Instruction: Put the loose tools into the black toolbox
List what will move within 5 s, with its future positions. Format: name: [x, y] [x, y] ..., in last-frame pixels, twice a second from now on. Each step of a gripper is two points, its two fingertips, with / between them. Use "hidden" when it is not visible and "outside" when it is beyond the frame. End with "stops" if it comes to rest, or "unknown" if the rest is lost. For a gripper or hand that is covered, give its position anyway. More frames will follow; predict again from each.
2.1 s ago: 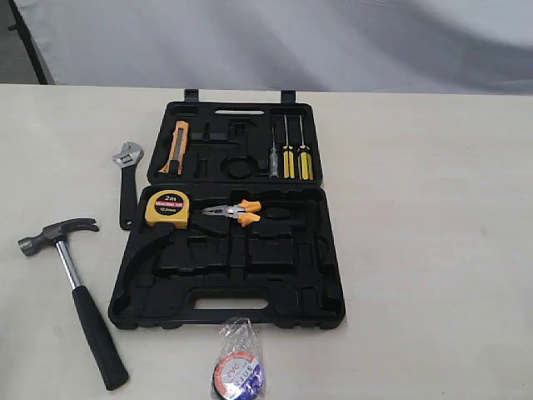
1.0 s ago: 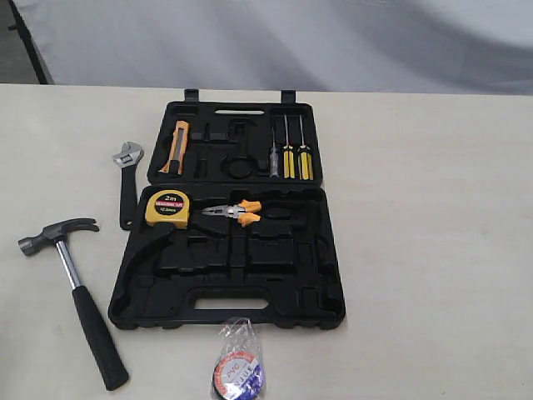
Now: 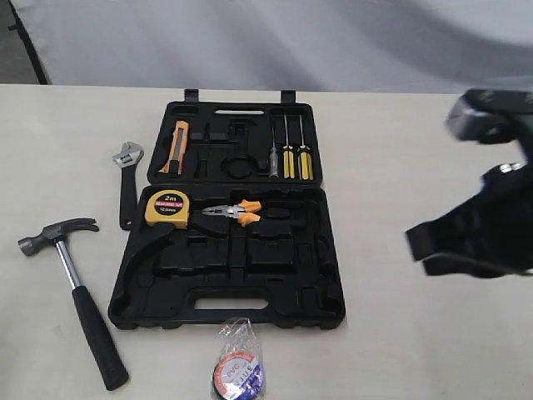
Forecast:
wrapped PVC tape roll: [238, 368] [238, 368] [238, 368] [238, 368] [238, 368] [239, 333] [250, 177] [248, 144] [244, 150] [239, 156] [239, 157]
robot's right gripper: [438, 259]/[438, 259] [272, 367]/[272, 367] [201, 373]/[250, 349] [206, 362]/[267, 336] [205, 382]/[263, 358] [207, 369]/[258, 348] [230, 170]/[274, 164] [226, 150]/[260, 147] [221, 160]/[255, 157] [227, 132]/[256, 128] [243, 160]/[247, 160]

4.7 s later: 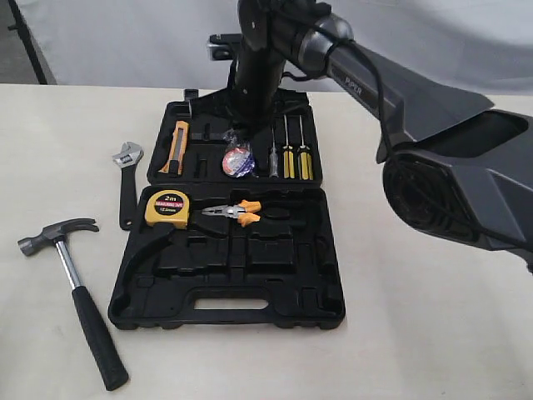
claw hammer with black grip: [79, 298] [79, 298] [79, 298] [79, 298] [78, 301] [75, 306] [90, 298] [171, 238] [212, 231] [217, 250] [231, 270]
robot's right gripper: [240, 140]/[244, 140] [242, 154]/[246, 154] [243, 157]/[246, 157] [144, 148]/[147, 147] [67, 254]/[81, 247] [55, 284]/[90, 267] [47, 287]/[63, 280] [56, 187]/[72, 178] [179, 258]/[186, 247] [181, 269]/[187, 258] [196, 266]/[205, 244]

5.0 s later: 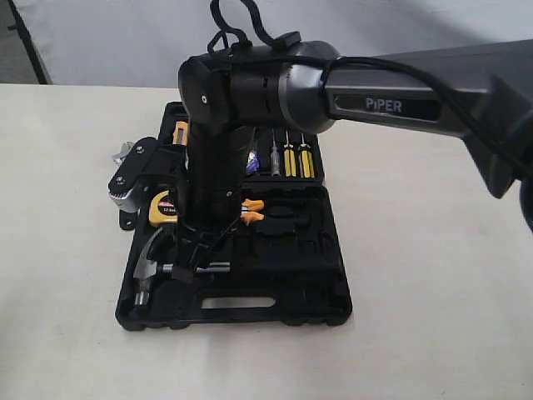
adjustable wrench: [128, 183] [128, 183] [128, 183] [128, 183] [128, 183] [128, 183] [128, 183] [127, 188] [94, 216] [56, 263] [36, 304]
robot's right gripper: [196, 266]/[205, 244] [186, 226]/[186, 225] [201, 276]/[201, 276] [195, 256]/[195, 256] [233, 222]/[233, 222] [144, 215]/[145, 215] [105, 187]/[105, 187] [128, 203]/[129, 203] [112, 234]/[112, 234] [60, 282]/[61, 282] [30, 272]/[30, 272]

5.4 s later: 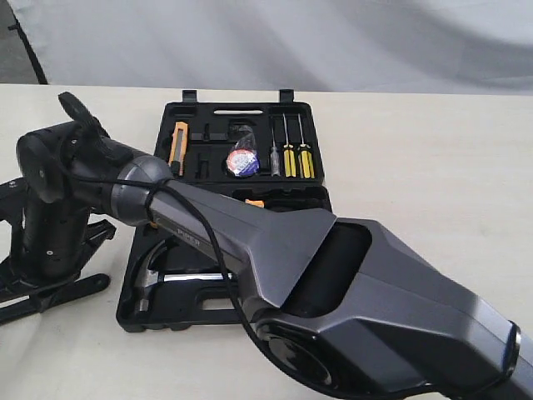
adjustable wrench: [36, 304] [60, 274] [65, 267] [58, 259] [49, 249] [51, 246] [63, 249] [64, 248] [62, 243] [74, 216] [98, 210]
robot's right gripper: [42, 305]/[42, 305] [79, 262]/[79, 262] [17, 234]/[24, 225] [30, 296]/[45, 263] [31, 288]/[38, 271] [19, 232]/[20, 231] [50, 252]/[72, 224] [58, 258]/[68, 243] [54, 253]/[64, 238] [54, 231]/[64, 217] [80, 189]/[80, 189]

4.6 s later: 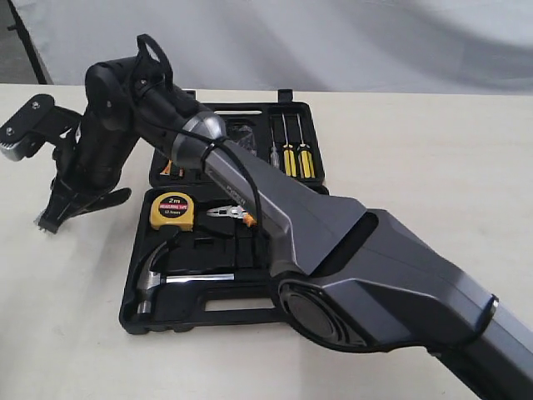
adjustable wrench: [82, 207] [102, 211] [102, 211] [102, 211] [94, 196] [82, 145] [132, 137] [219, 181] [247, 223] [251, 240] [251, 242]
robot's right gripper: [63, 216]/[74, 203] [80, 189]/[81, 188] [76, 194]/[98, 177] [82, 224]/[106, 200] [89, 224]/[100, 211] [75, 168]/[90, 157] [67, 113]/[86, 106] [215, 201]/[223, 185] [244, 246]/[248, 229] [245, 258]/[250, 232] [232, 196]/[232, 196]

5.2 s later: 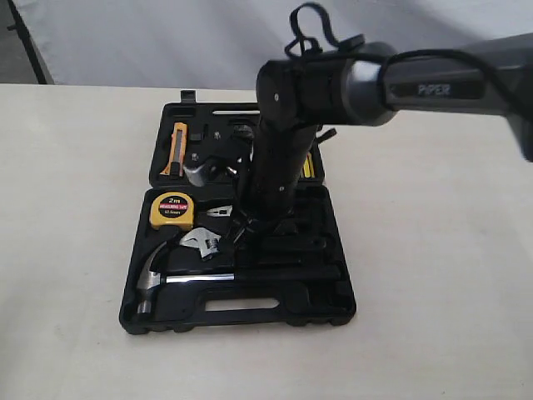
robot's right gripper: [251, 242]/[251, 242] [255, 222]/[255, 222] [293, 250]/[293, 250] [329, 269]/[329, 269] [328, 255]/[328, 255] [305, 230]/[305, 230] [283, 237]/[283, 237] [225, 238]/[225, 238] [350, 201]/[350, 201] [356, 301]/[356, 301] [360, 270]/[360, 270]

